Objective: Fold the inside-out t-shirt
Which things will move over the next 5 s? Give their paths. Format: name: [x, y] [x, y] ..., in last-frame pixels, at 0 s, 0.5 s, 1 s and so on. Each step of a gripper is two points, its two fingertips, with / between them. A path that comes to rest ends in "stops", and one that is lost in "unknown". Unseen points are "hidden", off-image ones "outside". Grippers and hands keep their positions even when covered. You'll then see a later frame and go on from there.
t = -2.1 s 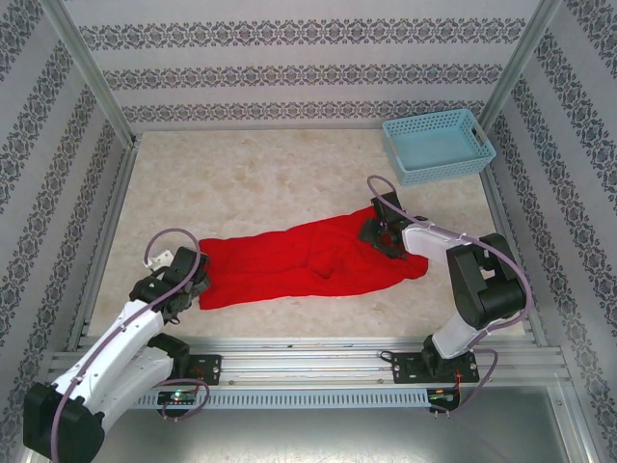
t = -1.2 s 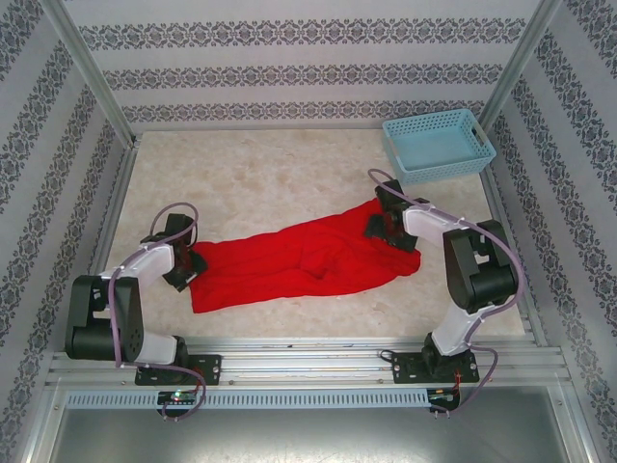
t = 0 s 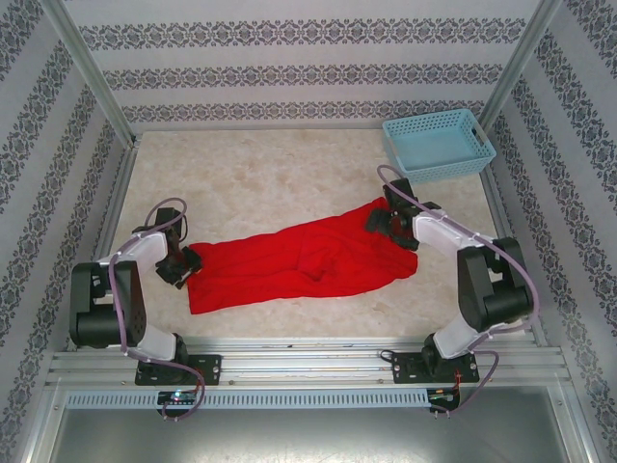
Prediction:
red t-shirt: [312, 259] [306, 259] [310, 255] [320, 249] [302, 250] [284, 254] [279, 254] [279, 251] [282, 250] [293, 250] [304, 251]
robot's left gripper: [187, 282]/[196, 274] [188, 272]/[194, 267] [192, 270]/[198, 266] [230, 253]/[241, 247] [232, 255]/[239, 251] [243, 255]/[246, 252] [211, 261]/[222, 253] [245, 247]/[269, 242] [230, 263]/[241, 260] [244, 250]/[246, 250] [255, 213]/[269, 212]
robot's right gripper: [374, 227]/[403, 239] [360, 233]/[380, 241] [383, 232]/[383, 232] [403, 207]/[404, 207] [316, 206]/[317, 206] [256, 220]/[256, 220] [237, 222]/[257, 221] [300, 208]/[316, 210] [318, 234]/[328, 236] [332, 269]/[341, 270] [335, 261]/[350, 264]

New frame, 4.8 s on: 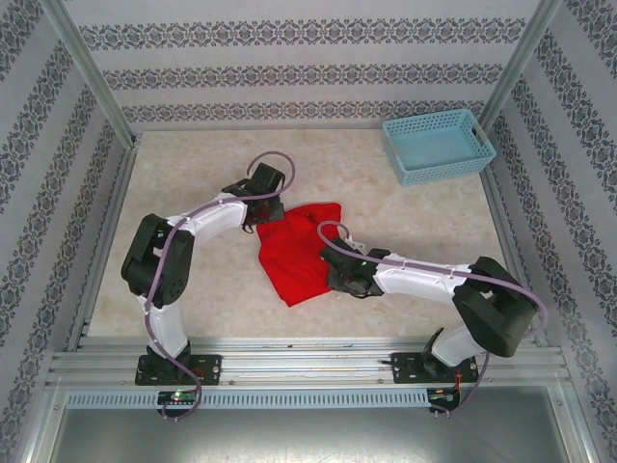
red t-shirt: [302, 251] [307, 251] [304, 250] [303, 248] [303, 247] [303, 247] [303, 248] [299, 254] [292, 244] [289, 205] [292, 210]
robot's left gripper: [268, 213]/[273, 212] [277, 227]/[301, 234] [257, 215]/[265, 216] [221, 231]/[237, 226] [250, 245]/[268, 238] [255, 246]/[269, 240] [257, 246]/[268, 241] [264, 241]/[269, 238] [270, 231]/[271, 230] [257, 150]/[259, 150] [266, 244]/[267, 243]
robot's right gripper: [334, 278]/[346, 281] [348, 228]/[364, 232] [323, 209]/[335, 212] [306, 184]/[323, 186] [316, 213]/[340, 215] [310, 218]/[331, 219] [304, 221]/[319, 223] [302, 230]/[304, 231] [309, 232]/[310, 232] [314, 158]/[314, 159] [321, 240]/[322, 241]

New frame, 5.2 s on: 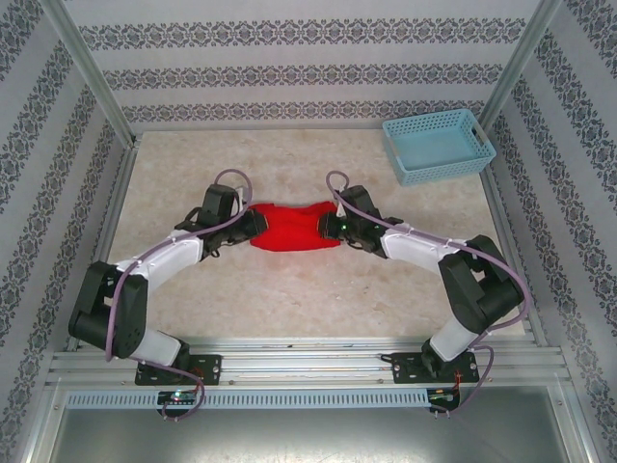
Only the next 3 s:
red t-shirt: [294, 227] [294, 223] [293, 220] [299, 199] [310, 166] [314, 153] [314, 153]
robot's left gripper: [264, 224]/[265, 224] [254, 226]/[267, 221] [238, 217]/[255, 211] [270, 201]/[277, 198] [283, 157]/[291, 152] [252, 154]/[280, 145] [184, 217]/[217, 211]
robot's right gripper: [321, 225]/[322, 225] [323, 215]/[336, 217] [315, 212]/[339, 211] [319, 200]/[336, 204] [329, 155]/[343, 162] [347, 150]/[369, 160] [389, 216]/[422, 218]

